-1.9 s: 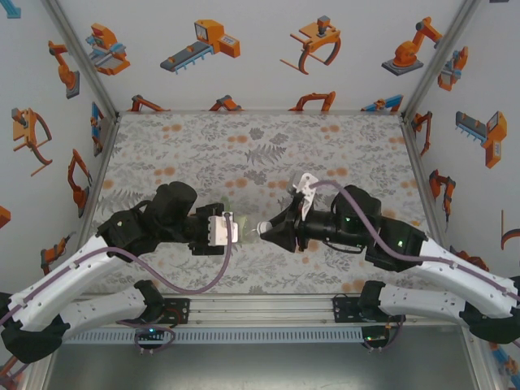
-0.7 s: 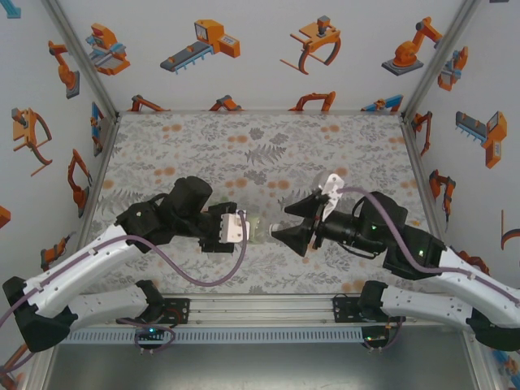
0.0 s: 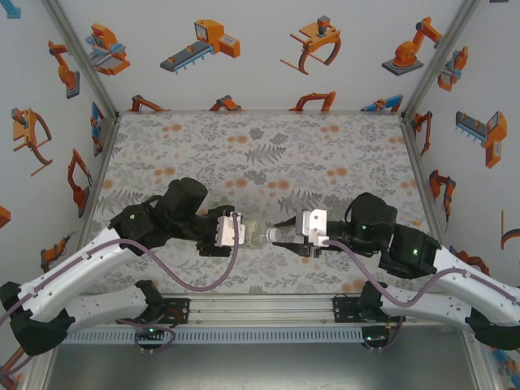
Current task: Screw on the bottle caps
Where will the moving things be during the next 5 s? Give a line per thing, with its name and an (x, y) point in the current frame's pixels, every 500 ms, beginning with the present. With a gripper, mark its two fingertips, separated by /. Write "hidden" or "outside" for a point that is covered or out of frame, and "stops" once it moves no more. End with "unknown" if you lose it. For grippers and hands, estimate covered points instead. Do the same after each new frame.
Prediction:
yellow-label bottle: (245, 232) (245, 226) (246, 219) (244, 224) (242, 229) (240, 233) (240, 234) (241, 229) (243, 225) (243, 228) (240, 235)
white bottle cap: (272, 235) (274, 225) (274, 216) (272, 222) (269, 227) (267, 232) (267, 232) (268, 225) (271, 220) (271, 224) (268, 232)
robot's left gripper: (244, 227)/(241, 249) (243, 219)/(242, 241) (243, 212)/(244, 233) (246, 218)/(245, 240) (241, 226)/(240, 248) (238, 229)/(237, 251) (237, 230)/(235, 252) (237, 229)/(236, 251) (240, 218)/(242, 239) (241, 222)/(241, 243) (239, 232)/(238, 254)
robot's right gripper: (271, 242)/(272, 225) (271, 218)/(276, 208) (281, 198)/(288, 201) (283, 203)/(294, 192) (269, 239)/(272, 216) (264, 240)/(264, 221) (264, 238)/(265, 220) (264, 230)/(266, 216) (281, 197)/(287, 200) (283, 198)/(293, 191) (266, 240)/(267, 219)

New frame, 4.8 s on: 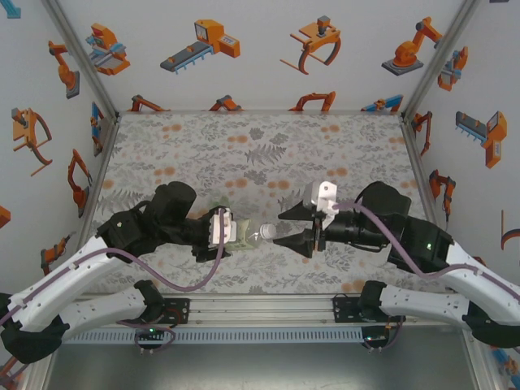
yellow-label bottle: (240, 235) (240, 235) (240, 235) (242, 231) (245, 223) (243, 232) (242, 236) (242, 236) (245, 227) (246, 223) (244, 231)
white bottle cap: (268, 232) (267, 232) (267, 233) (269, 227) (273, 218) (272, 229) (271, 234) (270, 234) (271, 223) (273, 219) (272, 228)
robot's left gripper: (239, 230)/(238, 252) (239, 232)/(238, 254) (239, 233)/(237, 255) (242, 228)/(241, 249) (243, 216)/(245, 237) (245, 227)/(244, 249) (244, 232)/(242, 254) (244, 233)/(242, 255) (244, 225)/(244, 246) (245, 219)/(246, 240) (247, 231)/(245, 252)
robot's right gripper: (272, 231)/(276, 210) (265, 239)/(265, 221) (264, 238)/(264, 222) (268, 218)/(272, 208) (282, 195)/(288, 198) (281, 204)/(291, 188) (267, 241)/(268, 217) (267, 239)/(267, 224) (270, 211)/(275, 203) (271, 191)/(282, 193) (272, 214)/(282, 193)

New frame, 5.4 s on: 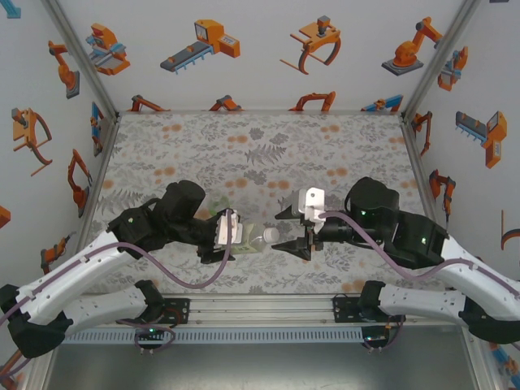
yellow-label bottle: (243, 237) (243, 237) (243, 237) (243, 237) (243, 234) (243, 226) (243, 225) (242, 230) (242, 235) (242, 234) (241, 228)
white bottle cap: (271, 236) (271, 236) (271, 236) (270, 235) (269, 231) (268, 220) (268, 219) (269, 225) (269, 232) (268, 231) (266, 222)
robot's left gripper: (246, 235)/(243, 256) (246, 235)/(243, 257) (246, 235)/(243, 257) (246, 235)/(243, 257) (244, 233)/(242, 254) (242, 223)/(243, 244) (243, 222)/(244, 243) (245, 230)/(244, 252) (245, 232)/(243, 254) (244, 233)/(242, 254) (241, 224)/(241, 246)
robot's right gripper: (269, 239)/(272, 214) (266, 239)/(267, 219) (266, 239)/(267, 218) (266, 239)/(268, 219) (266, 226)/(269, 215) (274, 199)/(281, 200) (271, 191)/(282, 191) (267, 227)/(272, 206) (264, 235)/(265, 217) (263, 232)/(265, 219) (268, 203)/(275, 200)

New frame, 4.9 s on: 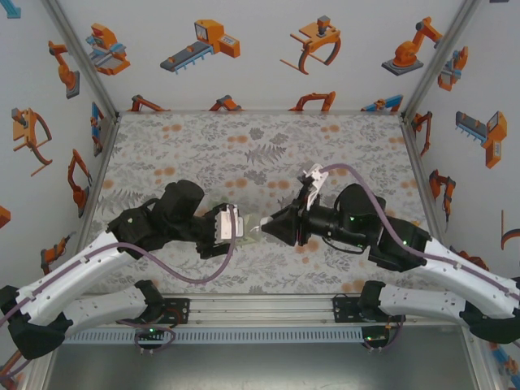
yellow-label bottle: (241, 229) (242, 225) (244, 225) (244, 224) (243, 222) (246, 217) (259, 201) (284, 176) (295, 163) stops
white bottle cap: (266, 223) (266, 219) (271, 219) (270, 219) (266, 216) (268, 210) (279, 189) (295, 156) (300, 142) stops
robot's left gripper: (242, 227)/(242, 248) (238, 221)/(240, 242) (241, 221)/(242, 242) (242, 220)/(243, 242) (240, 216)/(242, 237) (240, 214)/(243, 235) (229, 194)/(239, 228) (188, 173)/(213, 195) (172, 181)/(200, 195) (169, 178)/(197, 191) (170, 178)/(198, 190)
robot's right gripper: (265, 209)/(271, 202) (273, 197)/(279, 200) (275, 190)/(286, 196) (270, 194)/(280, 199) (268, 195)/(278, 200) (270, 195)/(277, 199) (293, 173)/(302, 178) (298, 138)/(308, 140) (294, 126)/(304, 125) (292, 129)/(307, 128) (298, 123)/(314, 120)

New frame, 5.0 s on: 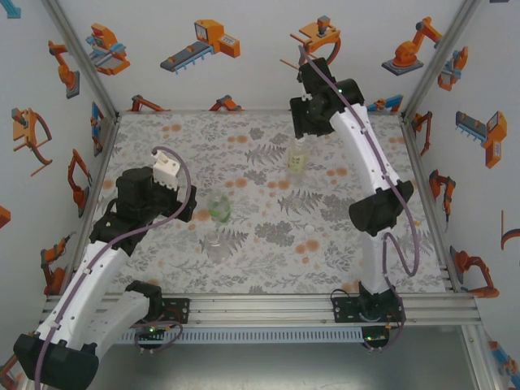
clear plastic bottle: (217, 246) (217, 246) (217, 246) (216, 246) (215, 245) (228, 237) (251, 225) (257, 230) (252, 228) (246, 224) (243, 220)
robot's left gripper: (170, 178)/(198, 190) (169, 177)/(197, 189) (170, 177)/(197, 189) (171, 176)/(198, 188) (169, 176)/(196, 187) (170, 177)/(196, 188) (205, 189)/(219, 213) (241, 210)/(242, 242) (254, 210)/(252, 243) (259, 217)/(256, 242) (257, 219)/(256, 238)
robot's right gripper: (298, 122)/(314, 120) (275, 161)/(290, 155) (225, 235)/(235, 215) (200, 245)/(205, 222) (196, 244)/(199, 227) (204, 241)/(208, 225) (236, 209)/(247, 194) (244, 209)/(251, 196) (241, 210)/(247, 196) (239, 204)/(243, 190) (242, 207)/(250, 184)

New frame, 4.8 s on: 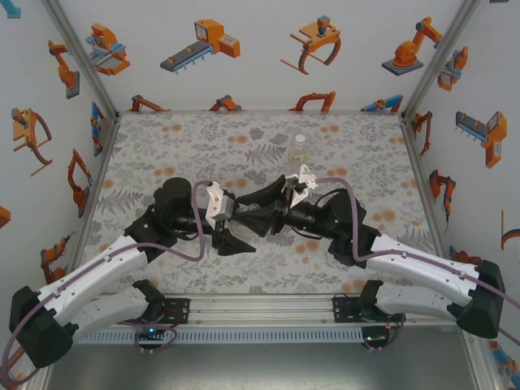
clear plastic bottle: (245, 223) (240, 215) (219, 192) (217, 197) stops
blue and white bottle cap: hidden (309, 230) (309, 230) (309, 230) (309, 230) (309, 230) (309, 230) (308, 230) (297, 236) (284, 241) (288, 241)
robot's left gripper: (259, 222)/(255, 242) (248, 211)/(251, 230) (220, 189)/(229, 205) (216, 194)/(225, 209) stops
robot's right gripper: (239, 202)/(243, 189) (267, 190)/(285, 169) (296, 194)/(314, 191) (303, 209)/(318, 210) (300, 213)/(314, 214) (299, 213)/(311, 213) (301, 211)/(314, 211) (302, 217)/(313, 217) (296, 221)/(302, 222) (285, 226)/(292, 230) (294, 225)/(304, 229)

